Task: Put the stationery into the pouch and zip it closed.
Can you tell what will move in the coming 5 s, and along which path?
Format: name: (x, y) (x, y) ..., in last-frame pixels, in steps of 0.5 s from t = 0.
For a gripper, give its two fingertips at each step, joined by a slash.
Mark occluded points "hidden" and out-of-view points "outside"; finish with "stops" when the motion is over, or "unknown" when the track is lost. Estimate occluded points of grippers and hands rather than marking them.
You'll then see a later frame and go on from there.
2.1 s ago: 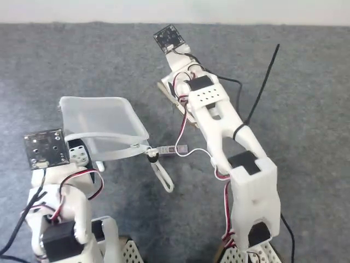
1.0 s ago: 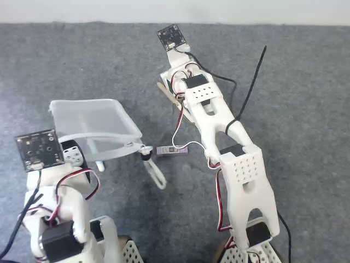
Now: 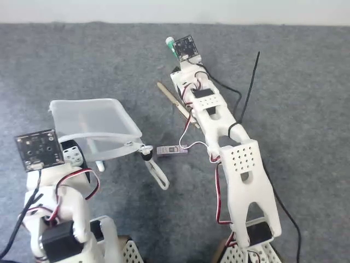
beige pen: (178, 105) (178, 105) (178, 105) (178, 105) (178, 105) (178, 105) hidden hidden (172, 117) (177, 118) (189, 120)
right gripper: (177, 90)/(191, 85) (178, 93)/(192, 88) (180, 97)/(193, 92) (183, 103)/(197, 99) (178, 105)/(191, 100) (171, 106)/(184, 99) (165, 108)/(178, 100) (163, 110)/(175, 102) (165, 113)/(175, 107) (170, 114)/(177, 109) (181, 115)/(188, 110)

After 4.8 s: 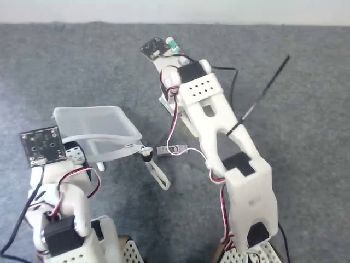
translucent mesh zipper pouch: (96, 133) (96, 132) (96, 132) (96, 132) (96, 132) (96, 132) (96, 132) (98, 130) (109, 121) (122, 119) (136, 117)
beige pen: (182, 117) (200, 125) (210, 155) (214, 168) (214, 169) (217, 170) (218, 170) (220, 165) (222, 163) stops
left gripper: (62, 140)/(67, 139) (62, 140)/(66, 139) (62, 140)/(66, 139) (62, 140)/(66, 139) (62, 140)/(66, 139) (62, 140)/(66, 139) (62, 140)/(66, 139) (62, 137)/(67, 137) (67, 126)/(72, 126) (79, 115)/(83, 116) (90, 105)/(95, 107)
right gripper: (174, 112)/(181, 108) (191, 118)/(197, 114) (200, 139)/(207, 136) (203, 148)/(210, 145) (201, 149)/(208, 145) (201, 150)/(208, 146) (202, 149)/(208, 145) (204, 145)/(211, 141) (205, 144)/(213, 140) (207, 144)/(214, 139) (208, 143)/(216, 139)

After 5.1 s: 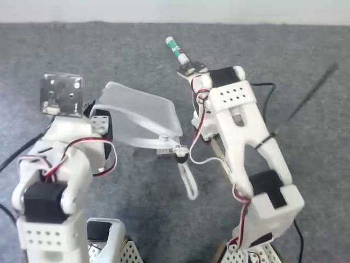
translucent mesh zipper pouch: (138, 117) (139, 117) (140, 118) (139, 118) (134, 116) stops
beige pen: (224, 162) (220, 164) (217, 167) (208, 166) (178, 151) (157, 119) (150, 89) (151, 81) (143, 96) (134, 111) (132, 116)
left gripper: (92, 103)/(97, 105) (94, 105)/(99, 107) (96, 107)/(100, 109) (97, 109)/(101, 110) (92, 109)/(96, 109) stops
right gripper: (208, 143)/(216, 139) (206, 146)/(215, 141) (204, 148)/(214, 143) (198, 146)/(209, 140) (176, 127)/(189, 123) (158, 97)/(172, 94) (151, 69)/(167, 67) (153, 64)/(168, 62) (144, 87)/(155, 82) (134, 110)/(143, 101) (140, 115)/(154, 98)

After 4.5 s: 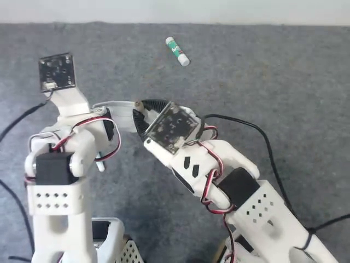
translucent mesh zipper pouch: (135, 116) (134, 116) (133, 116) (95, 107) (62, 106) (53, 107) (44, 107) (40, 107) stops
beige pen: (134, 111) (132, 116) (130, 121) (96, 112) (64, 115) (56, 116) (48, 116) (42, 117) (39, 118) stops
left gripper: (93, 110)/(97, 110) (92, 110)/(96, 110) (91, 109)/(95, 109) (53, 108)/(57, 106) (22, 116)/(26, 113) (14, 119)/(18, 117) (6, 123)/(10, 120) (3, 124)/(7, 122) stops
right gripper: (134, 110)/(143, 101) (140, 115)/(154, 98) (147, 120)/(165, 94) (156, 135)/(172, 110) (172, 144)/(191, 108) (171, 150)/(185, 115) (170, 156)/(179, 122) (170, 158)/(177, 130) (170, 158)/(177, 136) (170, 158)/(176, 140) (170, 157)/(175, 143)

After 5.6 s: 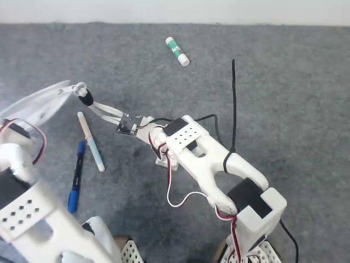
translucent mesh zipper pouch: (35, 107) (57, 104) (90, 102) (112, 106) (117, 110) (118, 111) (118, 111) (118, 111) (118, 111) (120, 110) (121, 110)
beige pen: (38, 117) (58, 113) (91, 108) (113, 110) (118, 114) (119, 115) (119, 115) (119, 115) (119, 115) hidden hidden
purple rectangular eraser: hidden hidden hidden (186, 134) (183, 135) (176, 131) (158, 128) (153, 115) (130, 101) (124, 100) (121, 99)
left gripper: (1, 123)/(5, 120) (18, 114)/(22, 111) (48, 106)/(52, 104) (70, 105)/(74, 103) (76, 107)/(80, 105) stops
right gripper: (172, 155)/(174, 146) (172, 147)/(177, 139) (171, 139)/(180, 131) (173, 135)/(184, 126) (171, 135)/(185, 126) (164, 130)/(179, 122) (144, 123)/(161, 115) (140, 112)/(157, 101) (119, 99)/(134, 89) (113, 97)/(127, 88) (110, 98)/(124, 87)

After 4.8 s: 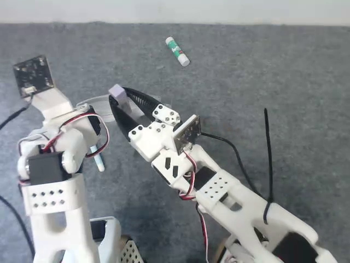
translucent mesh zipper pouch: (121, 110) (121, 110) (121, 111) (121, 114) (121, 117) (114, 119) (86, 119) (53, 118) (19, 118) (11, 123) (4, 127)
beige pen: hidden hidden (116, 116) (114, 116) (112, 118) (105, 120) hidden hidden hidden hidden hidden
pastel pink and blue pen: (91, 142) (91, 142) (91, 142) (91, 142) (91, 142) (91, 142) (88, 143) (83, 145) (78, 147) stops
right gripper: (110, 96)/(122, 88) (110, 101)/(126, 87) (111, 106)/(130, 85) (116, 110)/(134, 89) (125, 117)/(143, 97) (123, 132)/(141, 111) (121, 142)/(139, 121) (119, 150)/(138, 130) (118, 159)/(137, 140) (102, 161)/(116, 144) (89, 163)/(100, 147)

